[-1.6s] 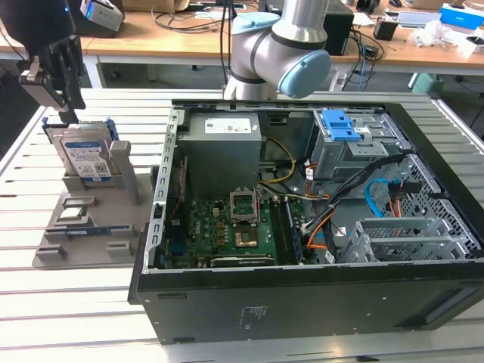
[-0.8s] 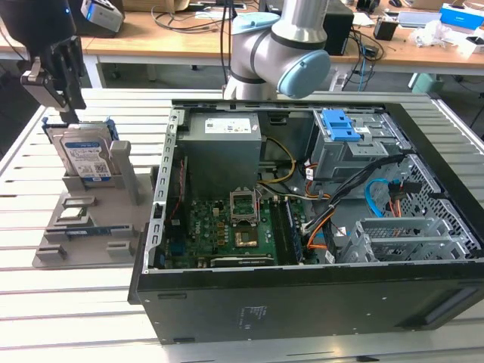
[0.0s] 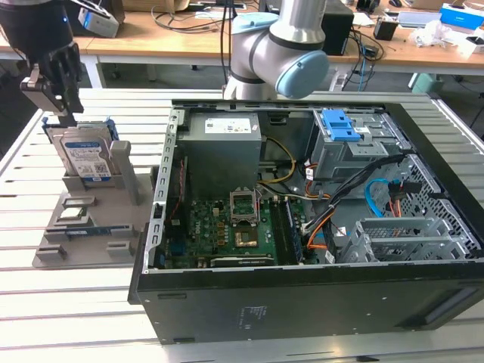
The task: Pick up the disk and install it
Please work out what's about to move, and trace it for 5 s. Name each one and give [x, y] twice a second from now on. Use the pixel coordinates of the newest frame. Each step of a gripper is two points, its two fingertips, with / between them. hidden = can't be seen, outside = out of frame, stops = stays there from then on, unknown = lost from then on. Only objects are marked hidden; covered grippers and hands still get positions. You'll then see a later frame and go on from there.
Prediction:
hard disk in blue caddy: [85, 153] [85, 153] [85, 153] [85, 153] [85, 153] [85, 153] [85, 153] [85, 153] [85, 151] [84, 147] [82, 143]
gripper: [77, 115]/[70, 127] [72, 118]/[66, 130] [77, 136]/[72, 148] [78, 138]/[73, 151] [78, 139]/[73, 150] [78, 140]/[74, 150] [78, 140]/[74, 150] [78, 140]/[74, 150] [77, 138]/[73, 148] [75, 133]/[71, 144] [73, 129]/[69, 139]

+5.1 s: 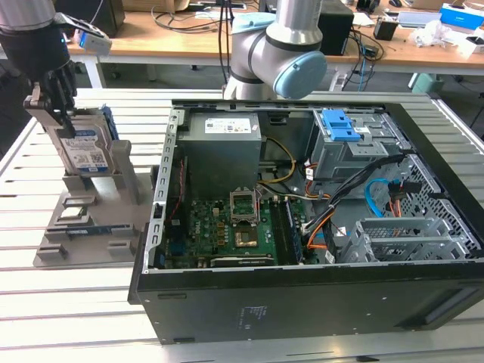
hard disk in blue caddy: [82, 142] [79, 136] [77, 129] [75, 121] [72, 114] [70, 106] [67, 98] [65, 91] [63, 85] [61, 79] [59, 73]
gripper: [73, 128]/[69, 138] [70, 122]/[66, 132] [67, 113]/[62, 123] [64, 106]/[59, 115] [60, 97]/[55, 106] [57, 88]/[51, 97] [53, 79]/[48, 89] [50, 71]/[44, 80] [48, 64]/[42, 74] [45, 57]/[38, 67] [41, 49]/[35, 58]

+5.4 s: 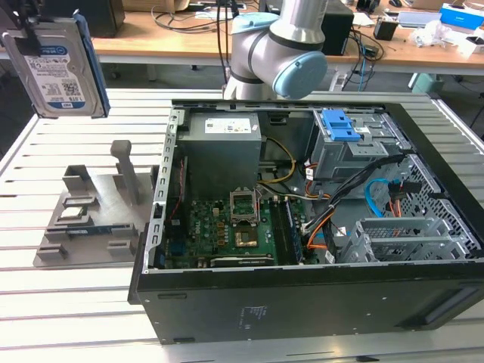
hard disk in blue caddy: [57, 68] [54, 60] [51, 52] [49, 44] [47, 38] [45, 33] [43, 28] [42, 25] [41, 21] [40, 17] [39, 14]
gripper: [40, 44]/[33, 53] [37, 37]/[30, 45] [34, 29]/[27, 38] [30, 18]/[22, 26] [27, 11]/[19, 19] [25, 4]/[16, 12] outside/[12, 1] outside outside outside outside

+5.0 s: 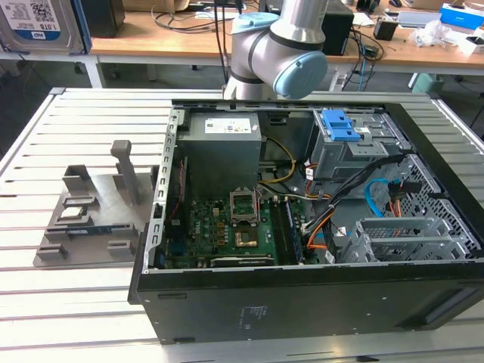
hard disk in blue caddy: [39, 14] [36, 9] [38, 8] [43, 8] [54, 8] [67, 8] [80, 8] [93, 8] [107, 8] [123, 8] [142, 9]

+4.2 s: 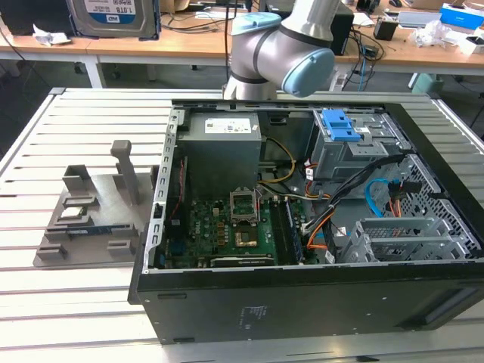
hard disk in blue caddy: [112, 8] [131, 9] [149, 9] [168, 9] [187, 9] [205, 9] [222, 9] [238, 10] [245, 12] [252, 14] [260, 16]

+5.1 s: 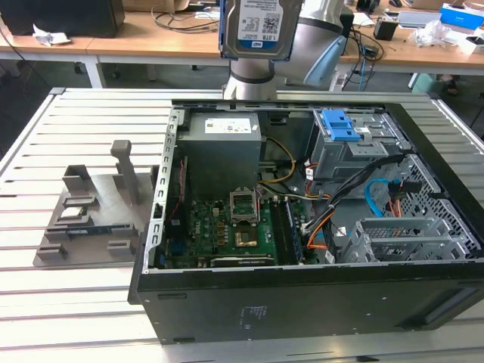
hard disk in blue caddy: [261, 17] [266, 21] [270, 26] [275, 31] [279, 39] [282, 48] [285, 54] [289, 65] [293, 76] [297, 86] [300, 94]
gripper: outside outside outside/[267, 0] [269, 6]/[272, 15] [271, 13]/[274, 22] [274, 21]/[278, 31] [276, 26]/[280, 37] [280, 36]/[284, 47] [285, 48]/[289, 61] [288, 56]/[293, 70] [292, 68]/[298, 83]

